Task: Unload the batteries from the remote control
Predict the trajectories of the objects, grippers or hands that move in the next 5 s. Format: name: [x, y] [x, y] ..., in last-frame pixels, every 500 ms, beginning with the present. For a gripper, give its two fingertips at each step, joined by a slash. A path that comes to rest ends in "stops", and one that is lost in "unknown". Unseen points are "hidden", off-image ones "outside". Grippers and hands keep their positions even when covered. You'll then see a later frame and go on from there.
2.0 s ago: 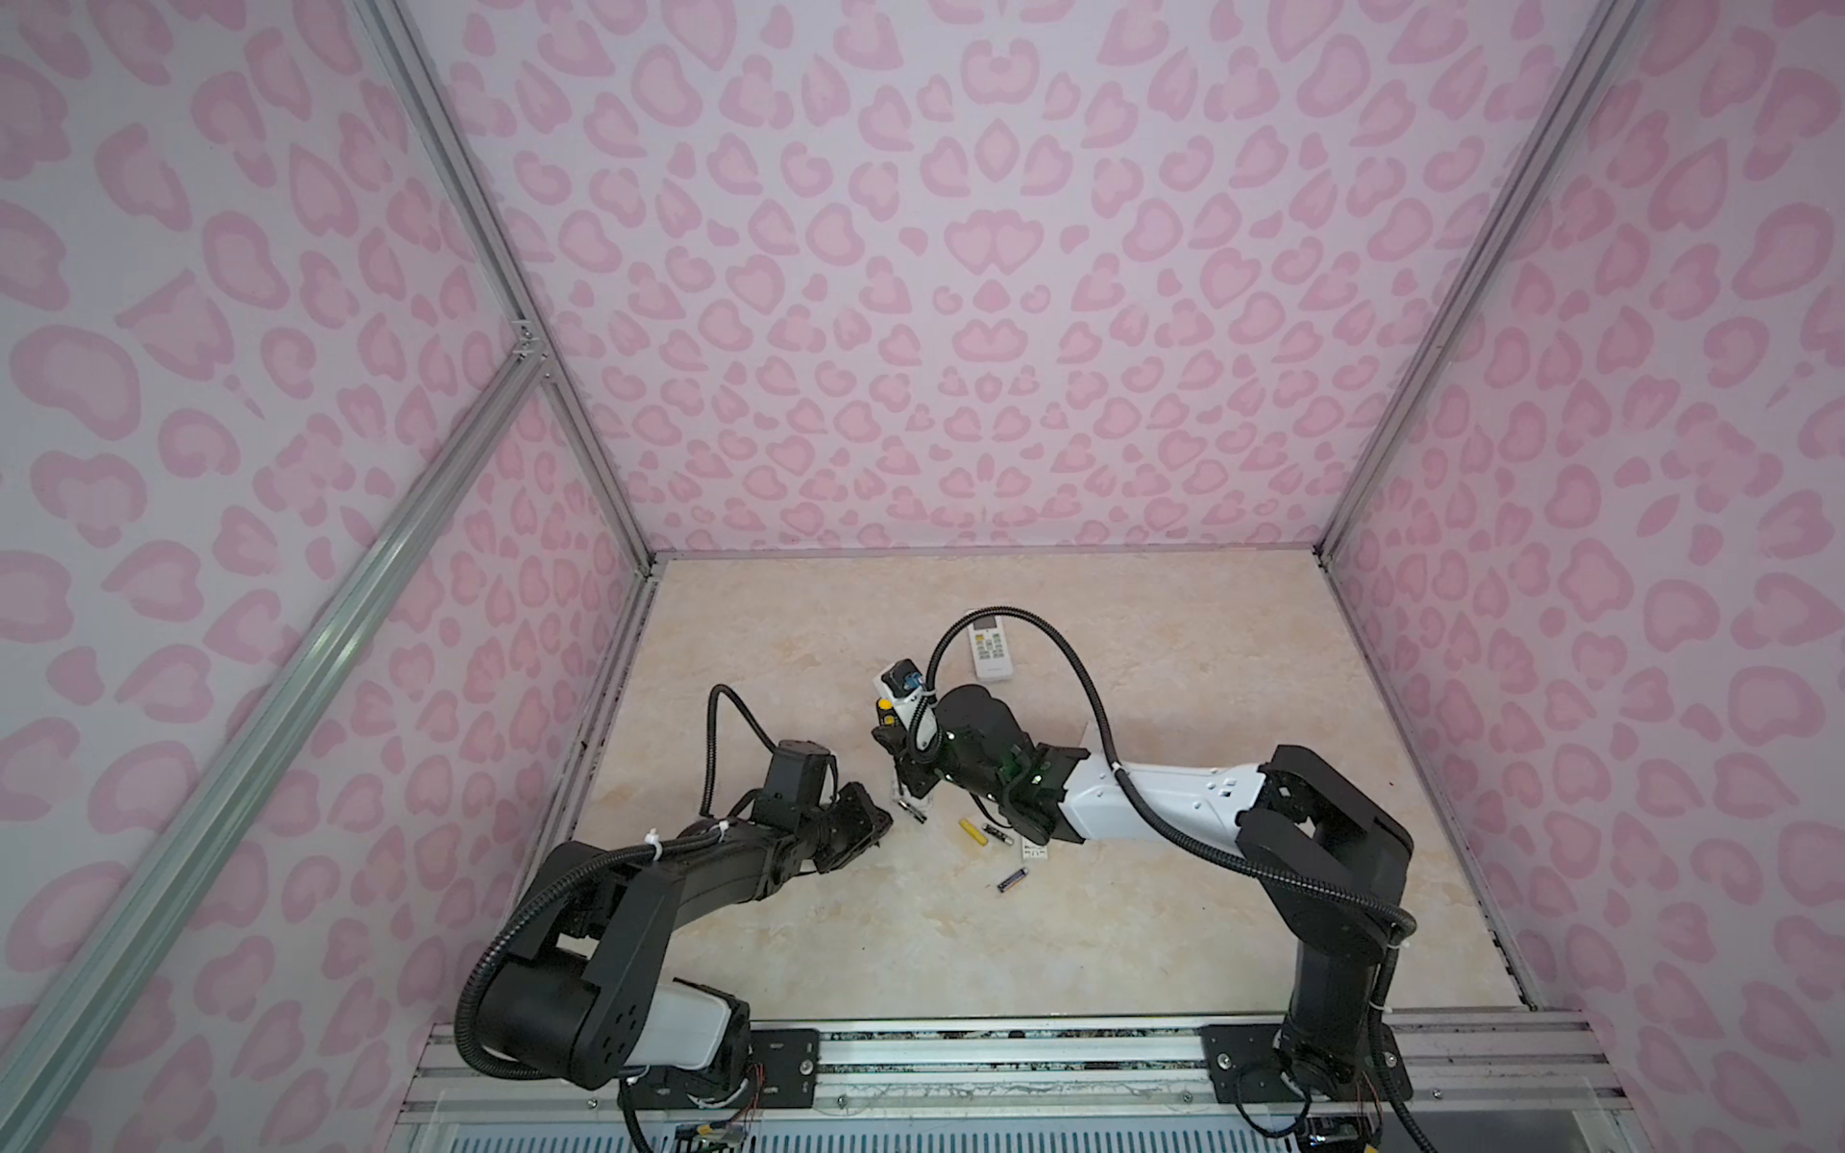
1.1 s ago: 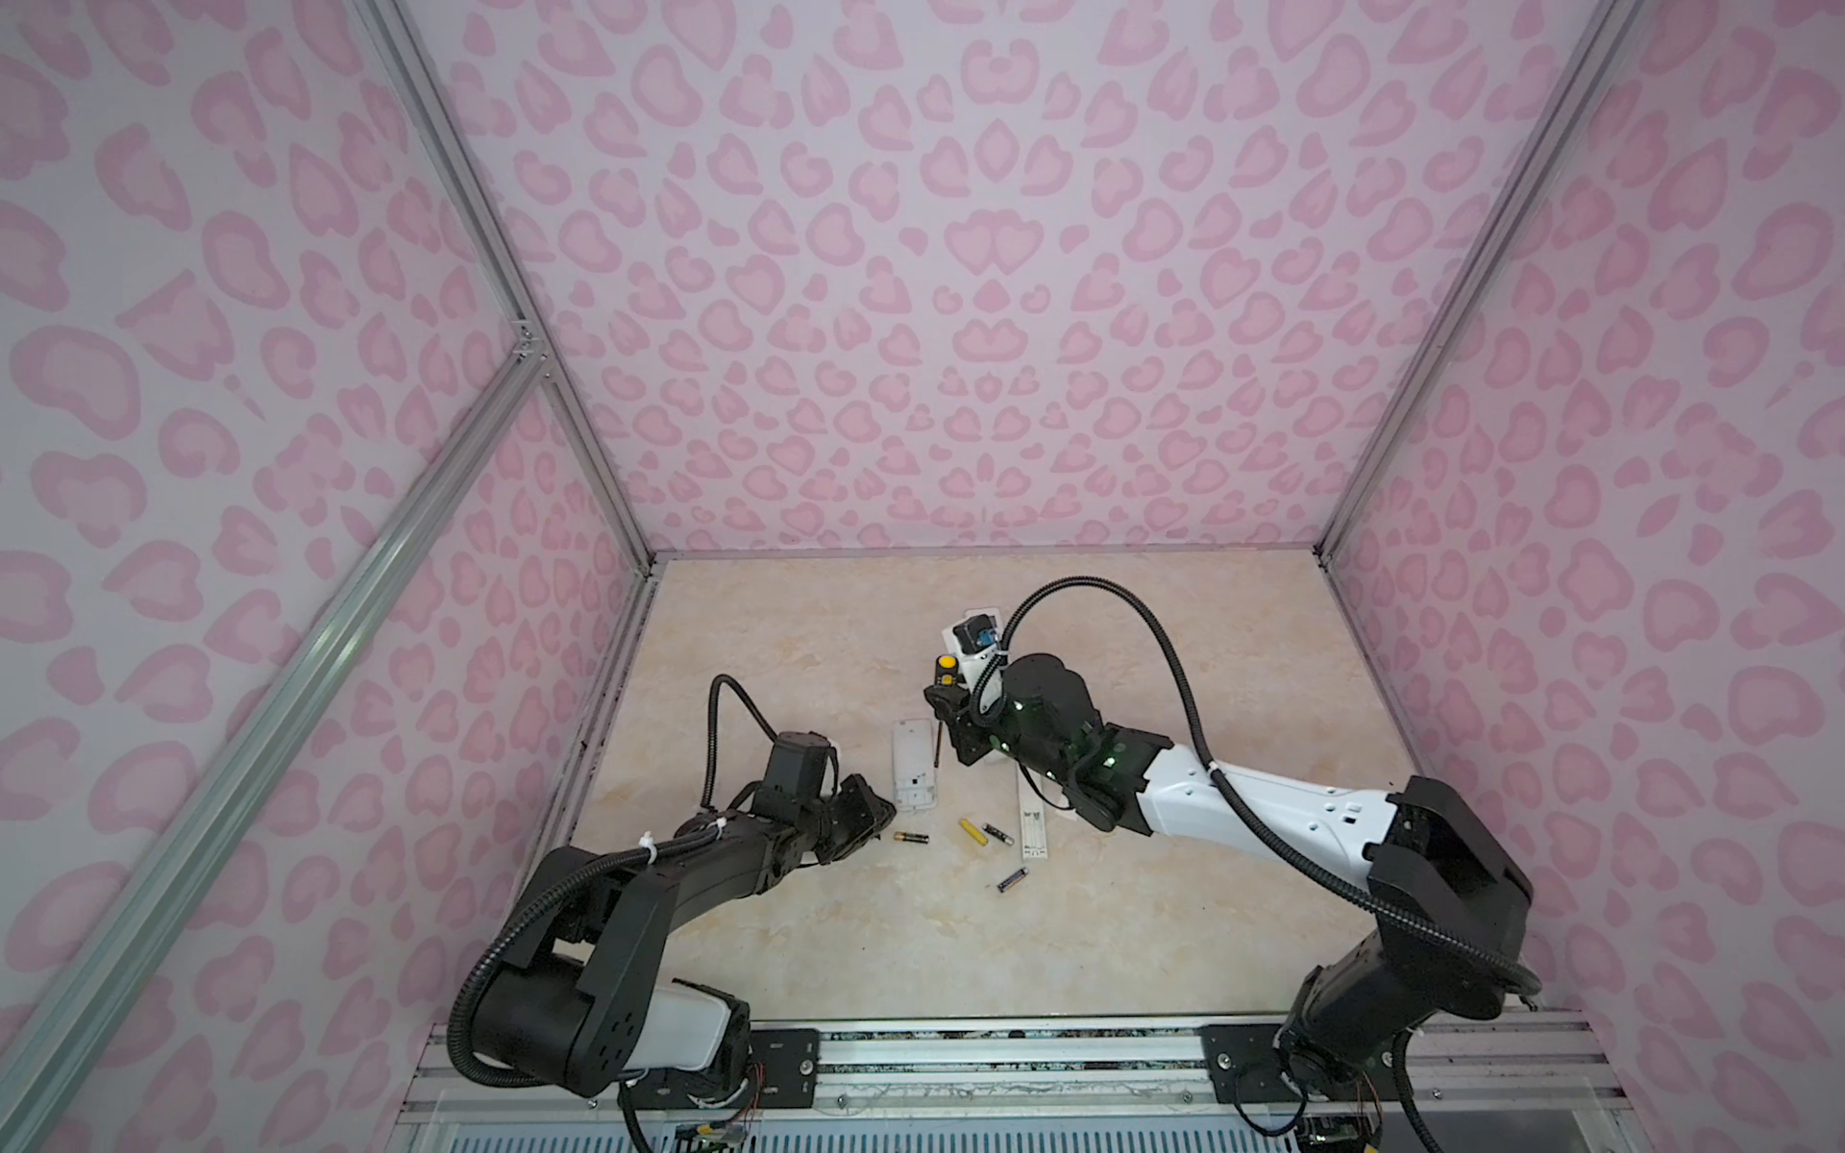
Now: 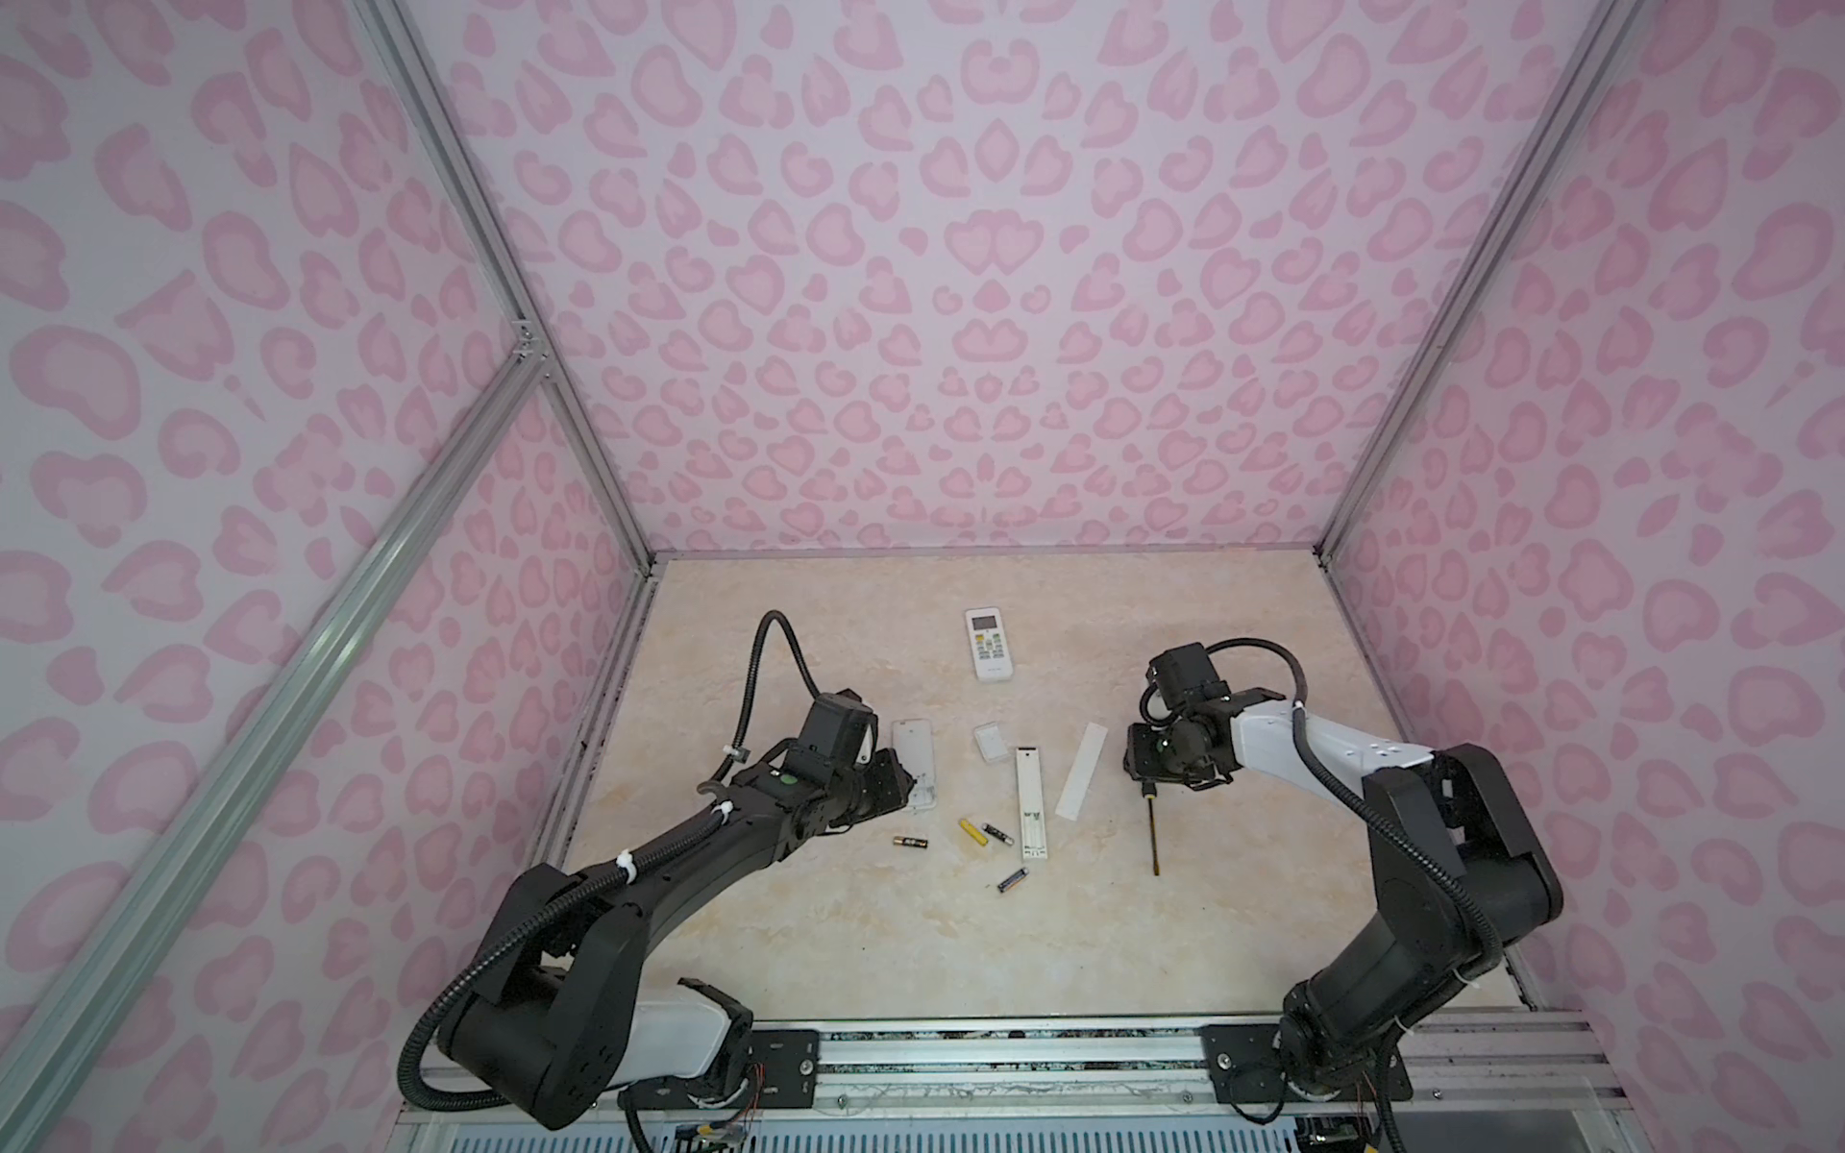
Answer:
white remote with display: [989, 643] [989, 643] [989, 643] [989, 643] hidden hidden hidden hidden hidden [957, 672] [956, 672]
robot's left gripper: [897, 787]/[912, 782] [863, 769]/[893, 762] [766, 735]/[832, 715] [772, 723]/[840, 706] [793, 714]/[857, 700] [807, 718]/[866, 703] [826, 730]/[878, 713] [876, 726]/[911, 708] [915, 696]/[941, 676] [942, 687]/[960, 669] [957, 676]/[963, 670]
robot's right gripper: [1126, 766]/[1155, 768] [1132, 741]/[1167, 744] [1076, 697]/[1114, 695] [993, 650]/[1037, 645] [963, 658]/[1006, 652] [972, 664]/[1010, 659] [982, 674]/[1009, 667] [980, 718]/[1008, 709] [960, 712]/[988, 704] stops

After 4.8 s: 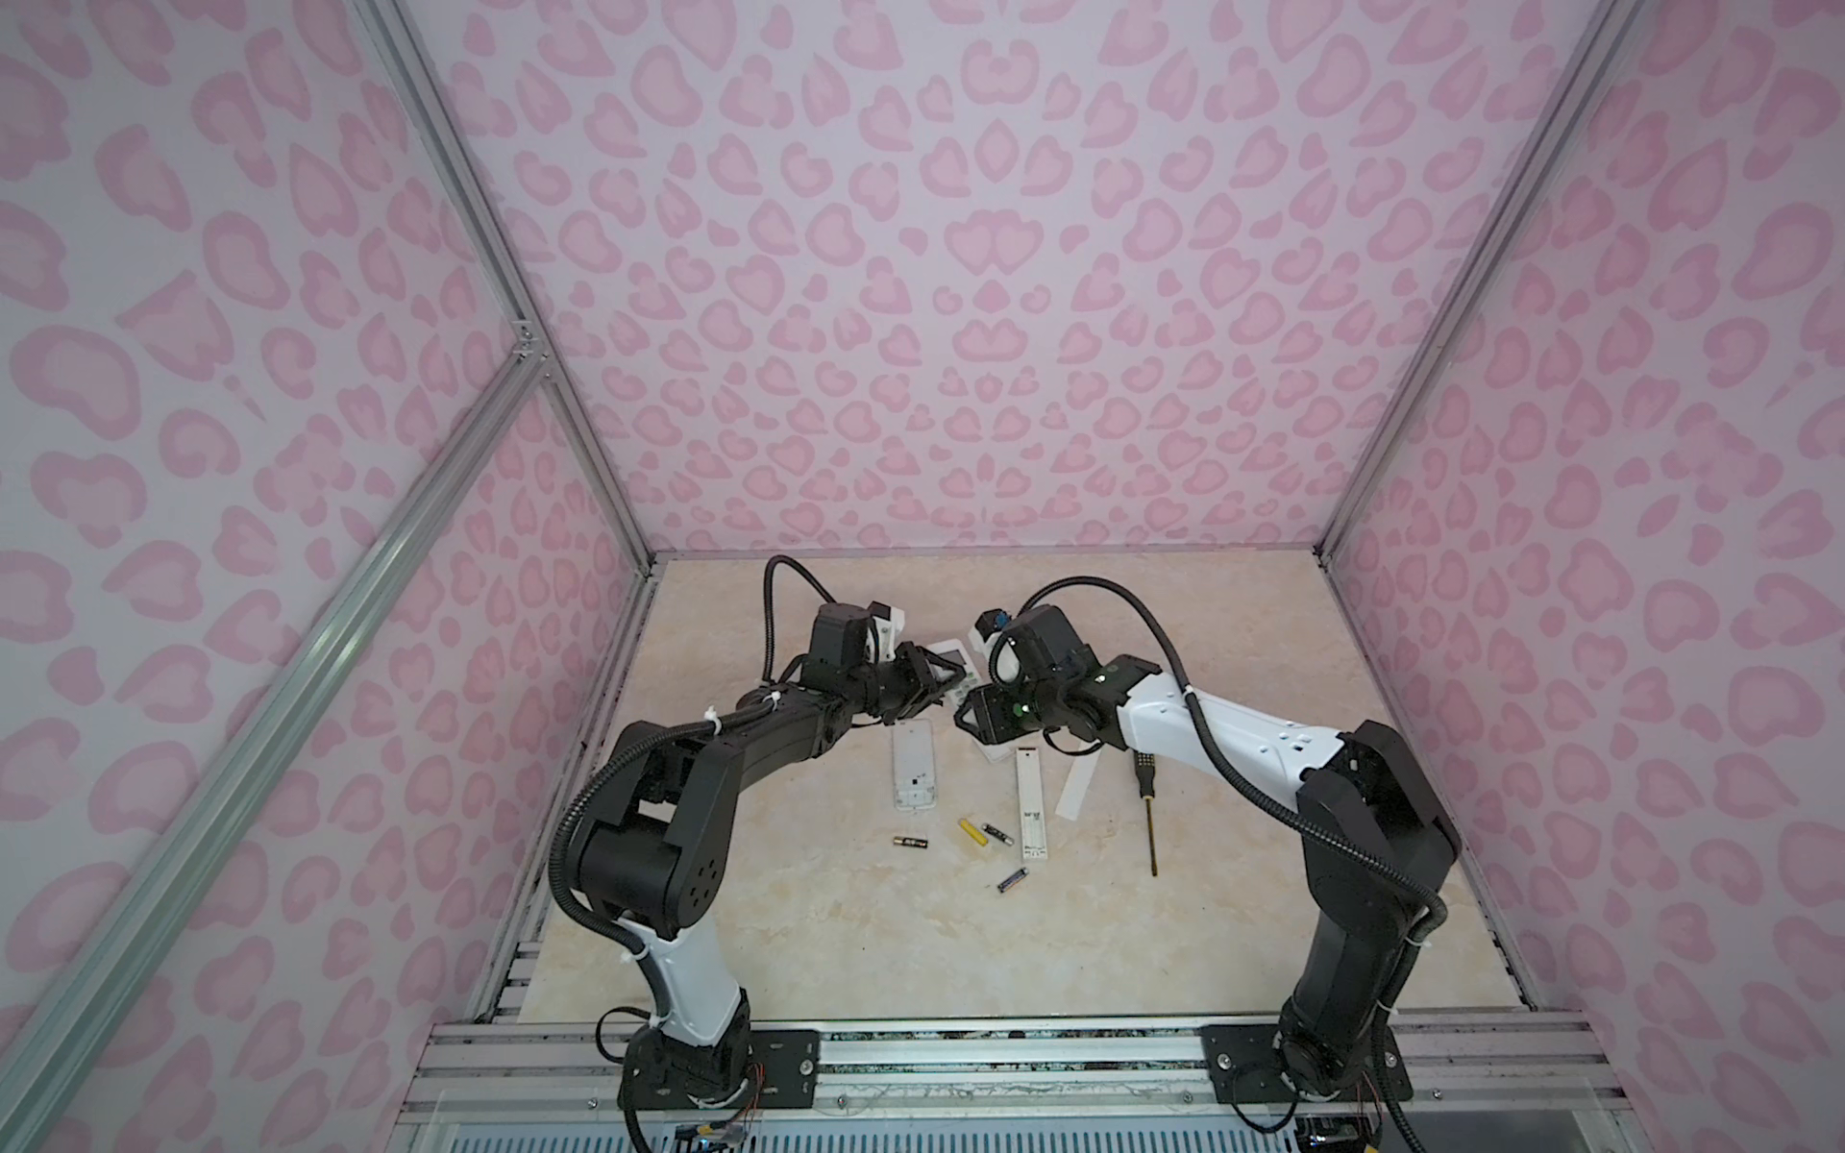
robot's left gripper: [955, 681]/[964, 671] [954, 675]/[959, 669] [949, 661]/[955, 657] [955, 650]/[959, 648] [958, 654]/[963, 653] [959, 651]/[963, 650] [953, 652]/[957, 651] [938, 656]/[944, 655] [912, 652]/[926, 648] [868, 681]/[886, 661] [887, 707]/[907, 675]
robot's right gripper: [959, 719]/[987, 710] [958, 715]/[991, 704] [977, 701]/[1007, 692] [980, 702]/[1000, 696] [967, 702]/[979, 697] [963, 702]/[970, 698] [952, 703]/[956, 702] [947, 704]/[948, 704] [954, 694]/[958, 693] [978, 724]/[986, 718] [1011, 752]/[1018, 744]

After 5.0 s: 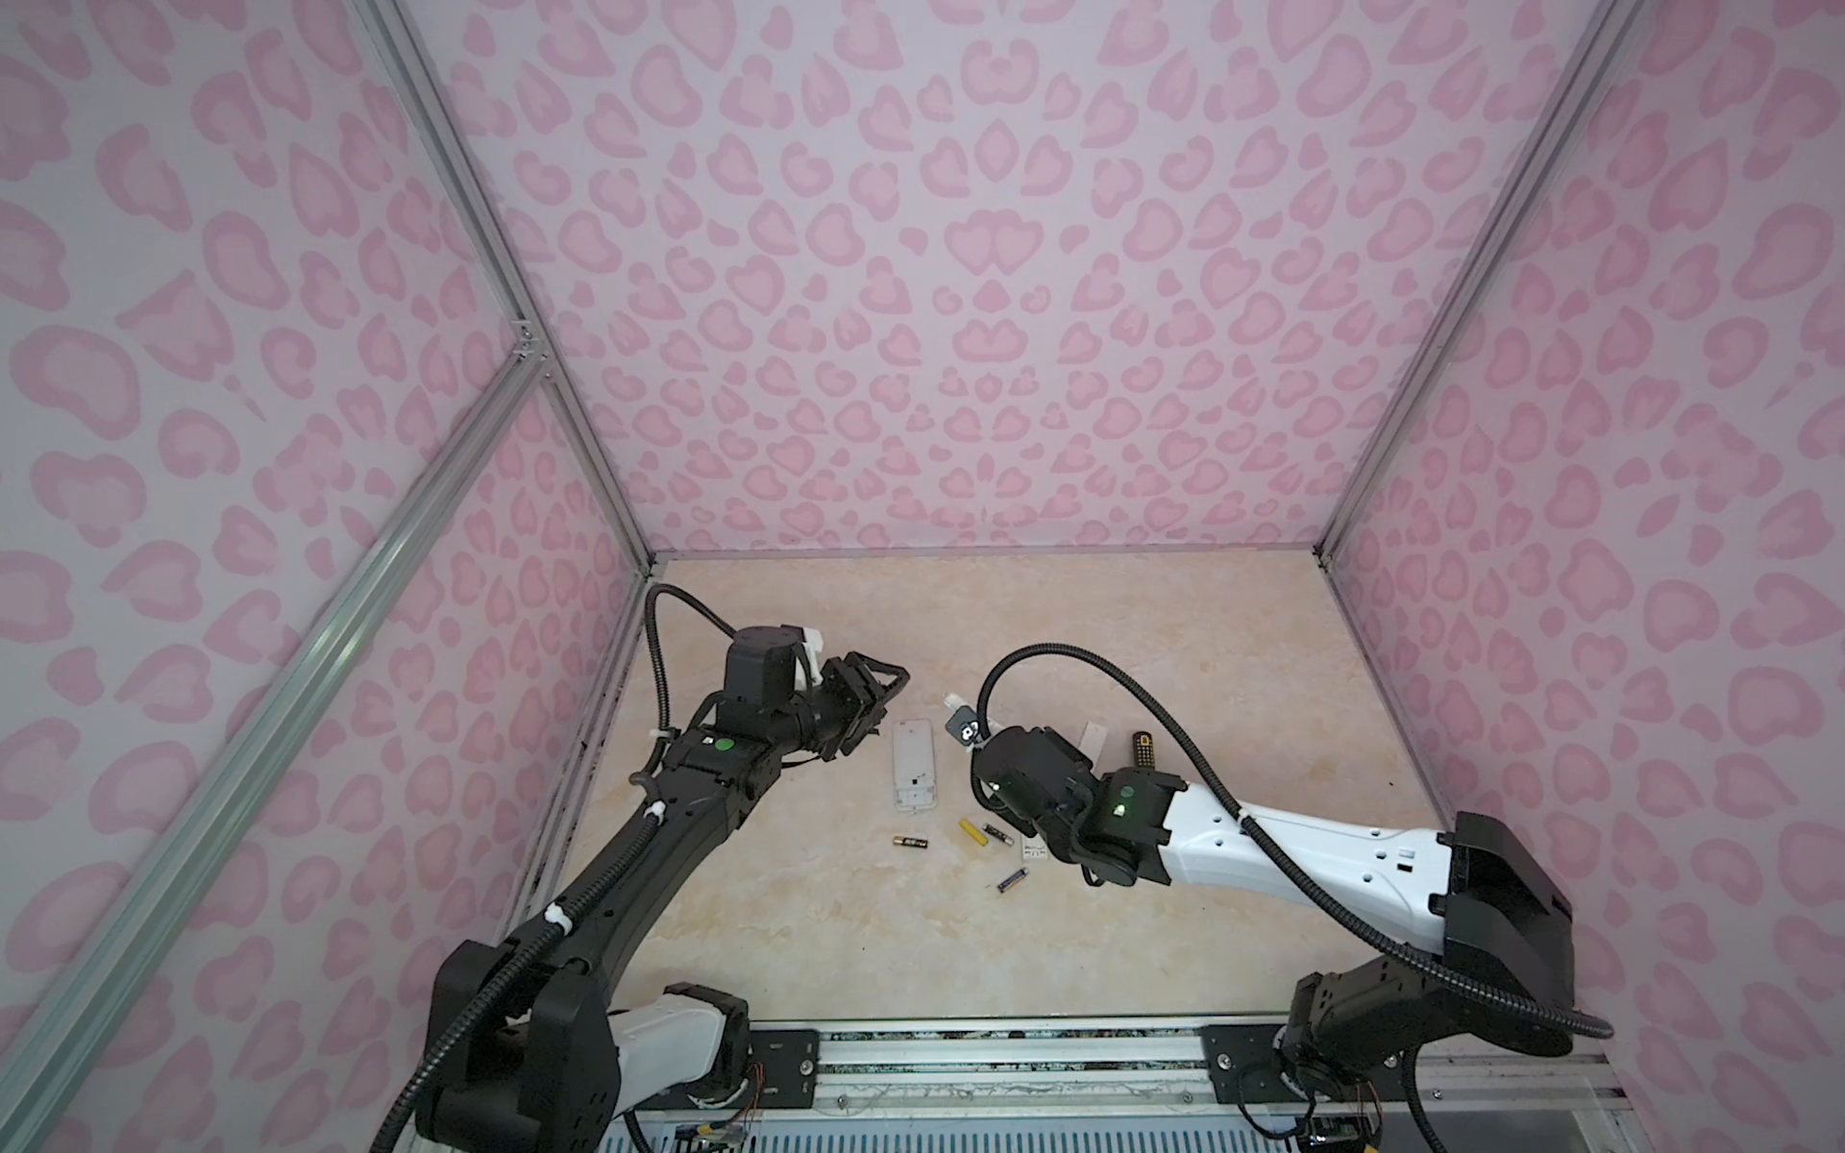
white remote with display: hidden [966, 758] [957, 770] [957, 755] [943, 735] [944, 724] stops
robot's left gripper: [887, 707]/[907, 675] [908, 742]/[926, 704] [927, 740]/[932, 730] [932, 723]/[936, 714] [918, 699]/[924, 695] [914, 679]/[919, 677] [918, 676]/[922, 674] [918, 678]/[922, 676] [914, 677]/[918, 674] stops
robot's right gripper: [1011, 752]/[1018, 744] [992, 763]/[997, 755] [981, 771]/[985, 762] [971, 775]/[998, 738] [973, 734]/[1013, 703] [967, 716]/[996, 708] [967, 707]/[988, 708] [972, 711]/[984, 712] stops

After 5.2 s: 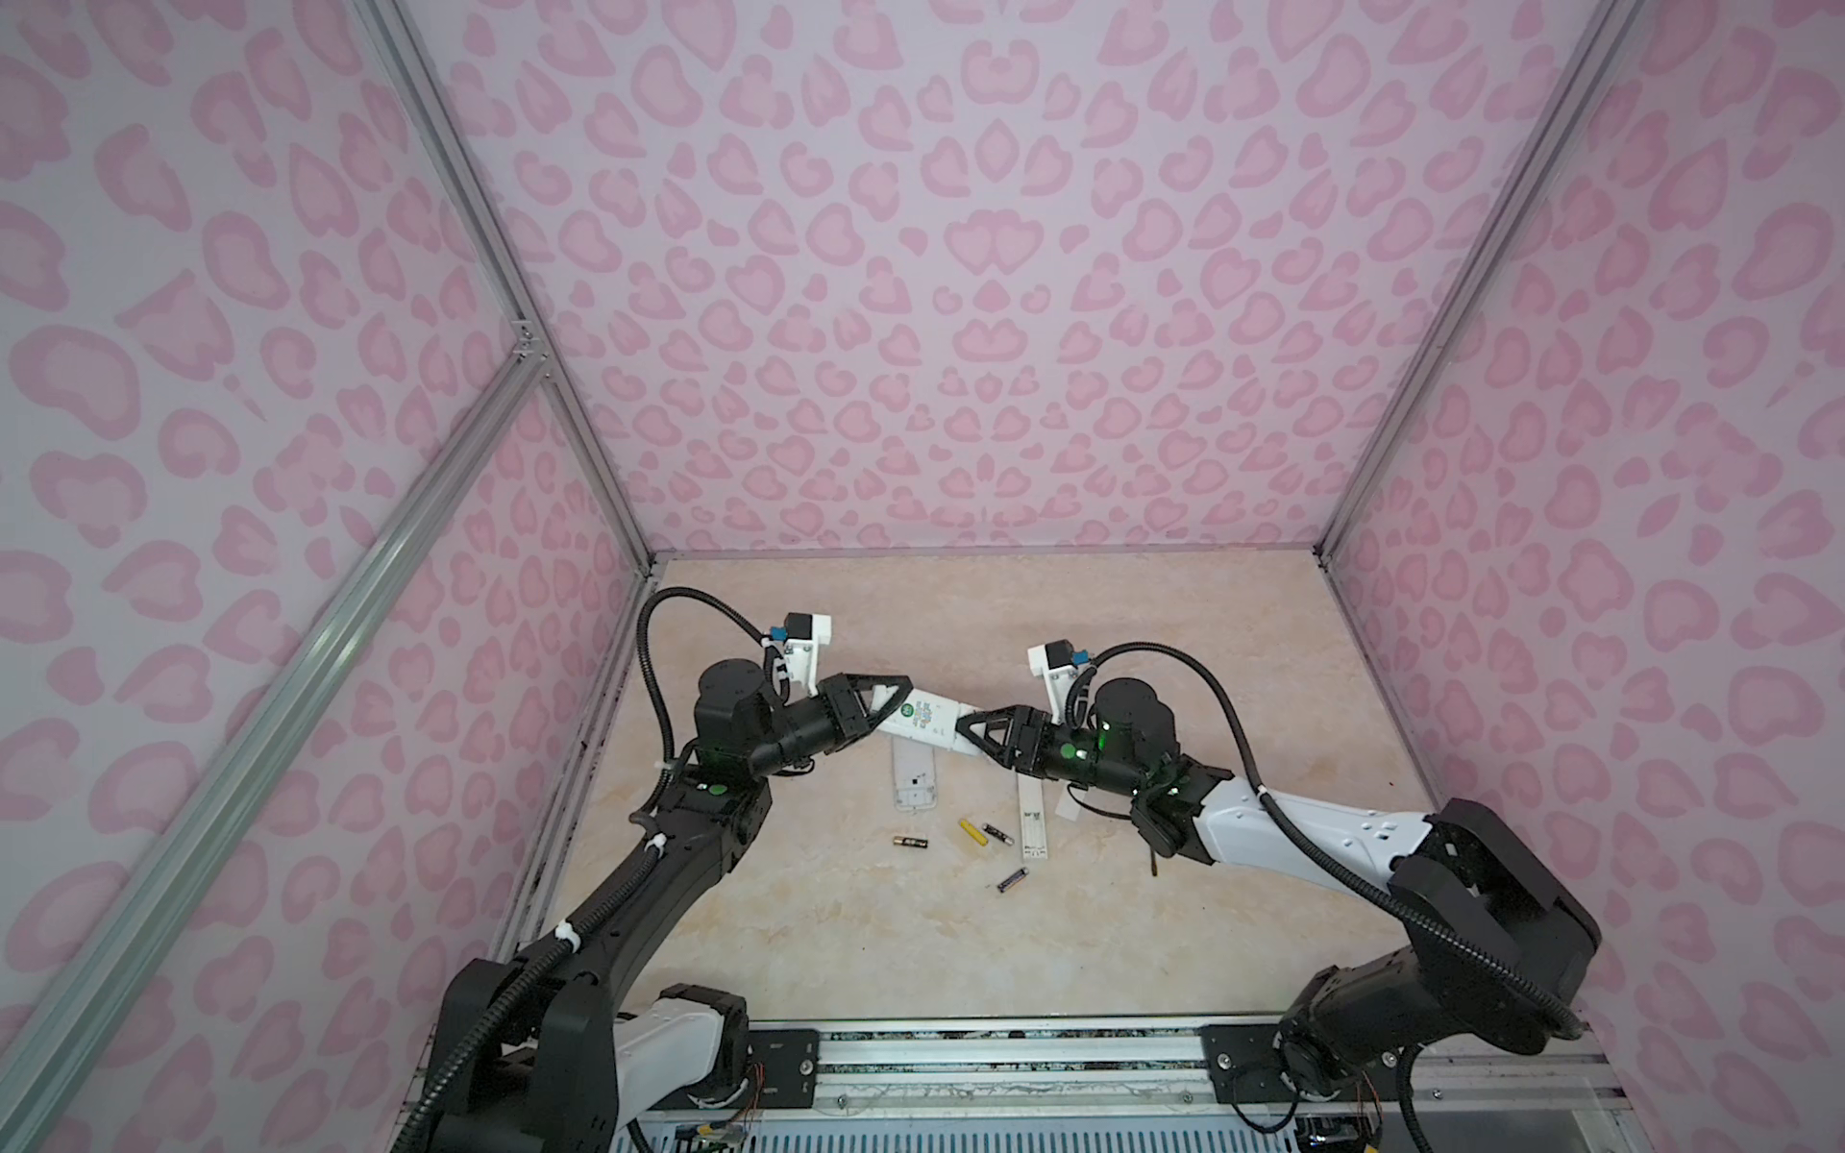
white remote with display: [931, 721] [928, 721] [927, 722] [926, 723] [923, 726] [919, 730] [917, 738] [914, 749] [905, 813] [888, 804] [859, 815]
small white battery cover: [969, 732] [966, 732] [965, 732] [963, 732] [961, 729] [958, 723] [963, 718] [977, 712] [983, 695] hidden hidden
robot's left gripper: [905, 687]/[909, 684] [902, 687]/[906, 684] [904, 688]/[907, 685] [904, 689]/[907, 687] [900, 692]/[904, 689] [899, 698]/[902, 695] [898, 708]/[901, 705] [895, 720]/[899, 717] [891, 783]/[895, 779] [873, 772]/[878, 767] [811, 764]/[816, 758]

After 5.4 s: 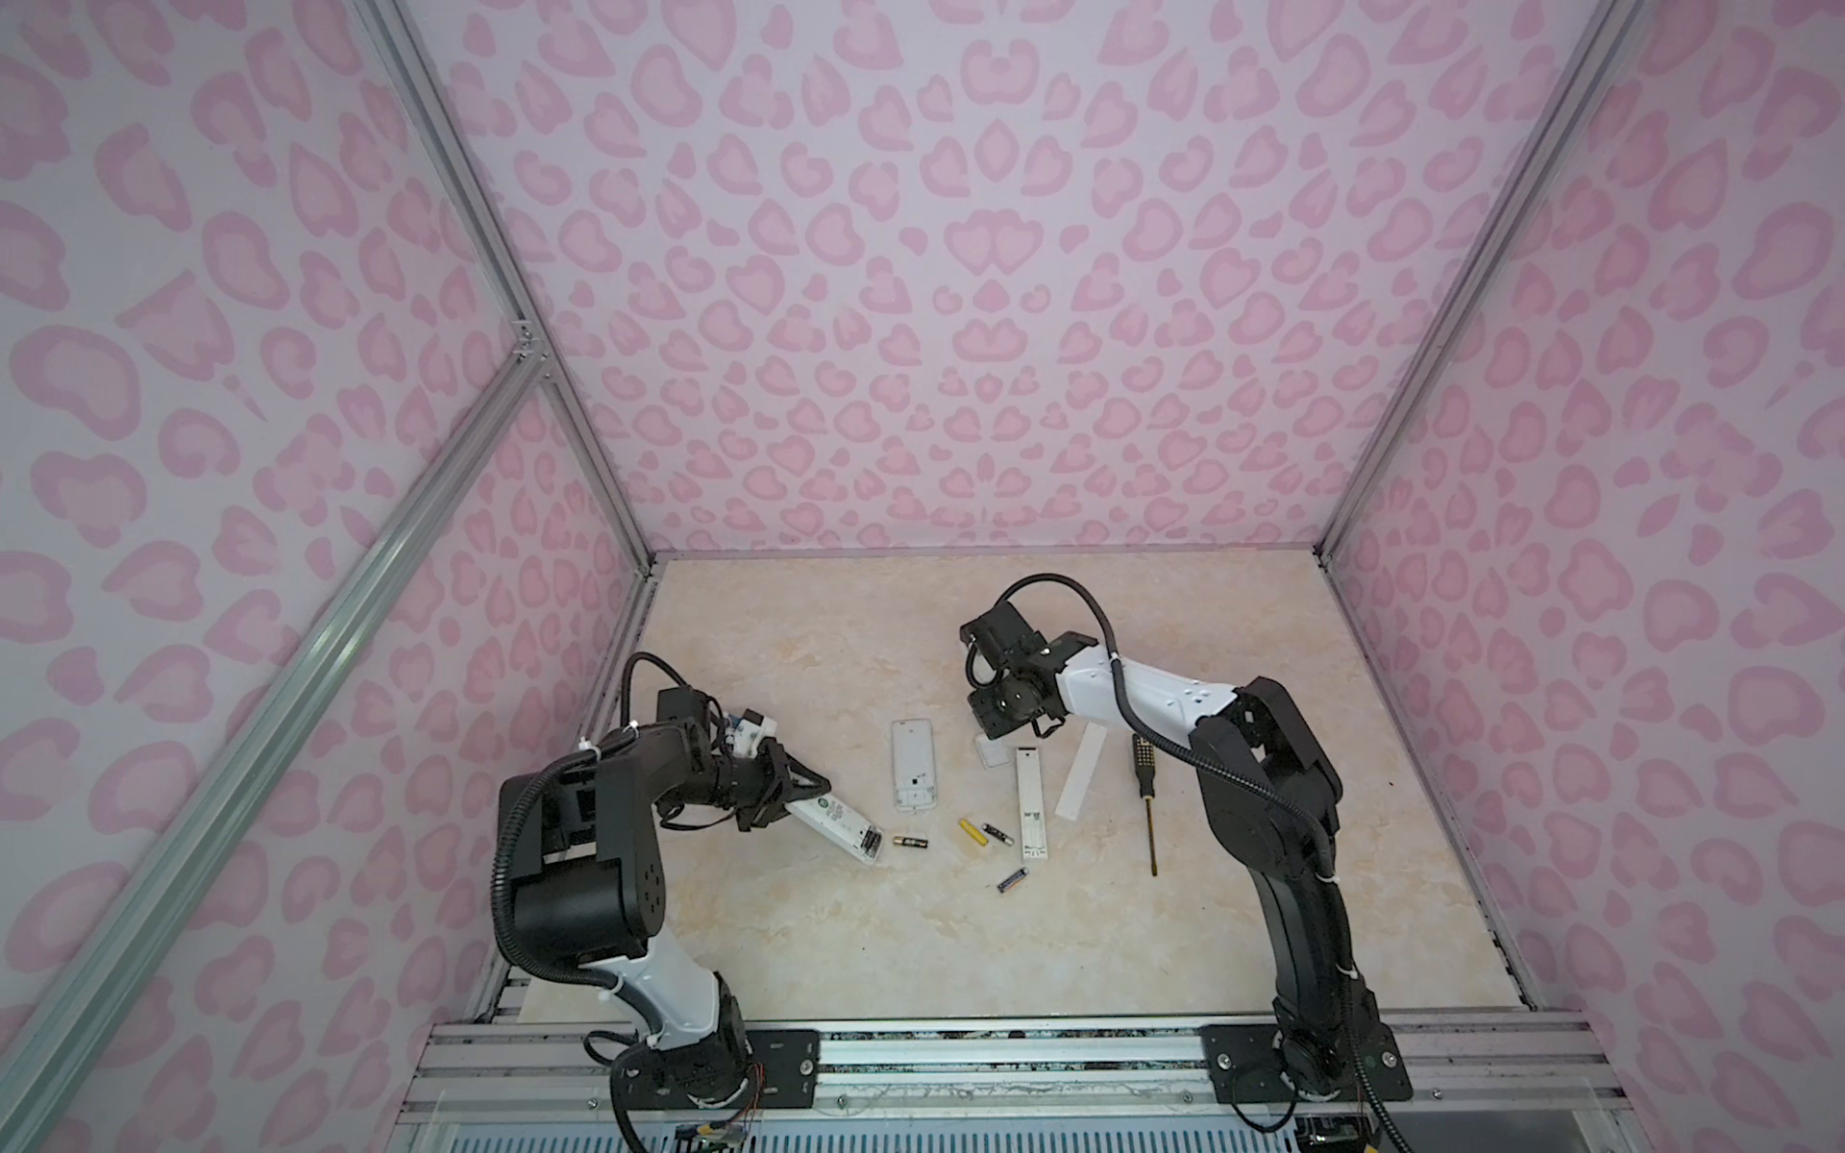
black and yellow screwdriver: [1147, 798] [1147, 798] [1147, 798] [1147, 798] [1147, 798] [1147, 798] [1146, 797] [1142, 793] [1133, 758] [1067, 709] [1068, 699]
robot's left gripper: [823, 793]/[828, 786] [846, 791]/[851, 784] [859, 793]/[864, 785] [842, 779]/[861, 759] [815, 772]/[846, 747] [824, 777]/[852, 757] [810, 762]/[840, 744] [829, 764]/[853, 753] [896, 741]/[923, 743] [1009, 747]/[1043, 766] [1063, 747]/[1078, 756]
robot's right gripper: [981, 720]/[1005, 708] [996, 727]/[1021, 714] [1003, 752]/[1030, 740] [1018, 756]/[1046, 745] [1094, 739]/[1126, 735] [1123, 761]/[1158, 761] [1121, 776]/[1156, 776] [1128, 759]/[1135, 759] [1117, 707]/[1129, 708] [1058, 654]/[1068, 653] [1066, 647]/[1075, 649]

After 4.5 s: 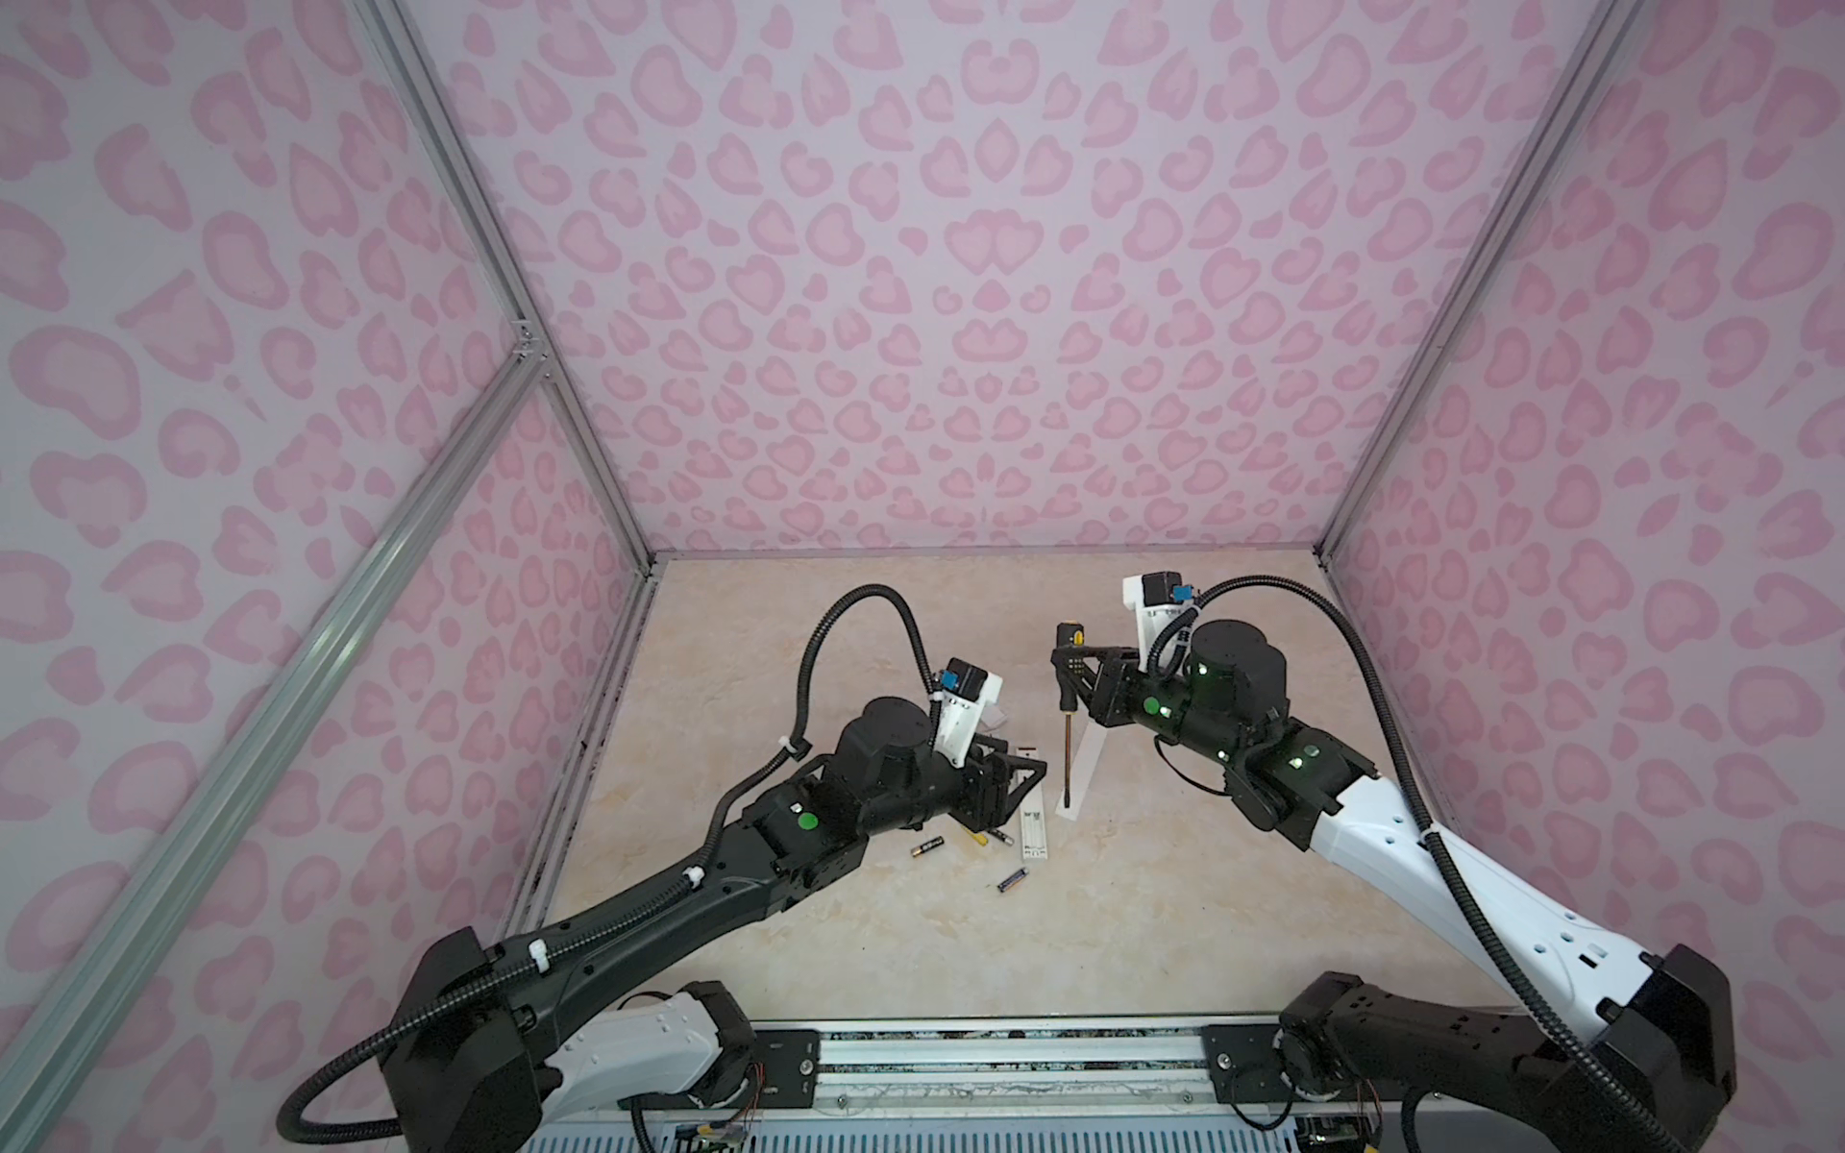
black and yellow screwdriver: [1067, 709] [1068, 699] [1067, 700] [1064, 703] [1064, 703] [1032, 724] [1032, 724] [1012, 724] [963, 735] [946, 744] [920, 747]
white remote with display: hidden hidden hidden hidden [848, 790] [848, 790] [862, 793] [885, 784] [902, 775] stops
robot's left gripper: [1009, 747]/[1043, 766] [1063, 747]/[1078, 756] [1063, 758]/[1064, 759] [1056, 752]/[1058, 754] [858, 756]/[897, 749] [810, 815]/[835, 790] [841, 802]/[862, 782] [868, 797]/[889, 777] [882, 783]/[906, 763] [883, 764]/[907, 746] [859, 789]/[881, 774]
robot's right gripper: [1058, 654]/[1068, 653] [1066, 647]/[1075, 649] [1059, 644]/[1077, 650] [1048, 662]/[1055, 664] [1044, 661]/[1055, 661] [1012, 684]/[1024, 682] [1010, 684]/[1023, 682] [988, 687]/[1000, 685] [938, 701]/[949, 696] [919, 716]/[931, 710] [891, 719]/[902, 710]

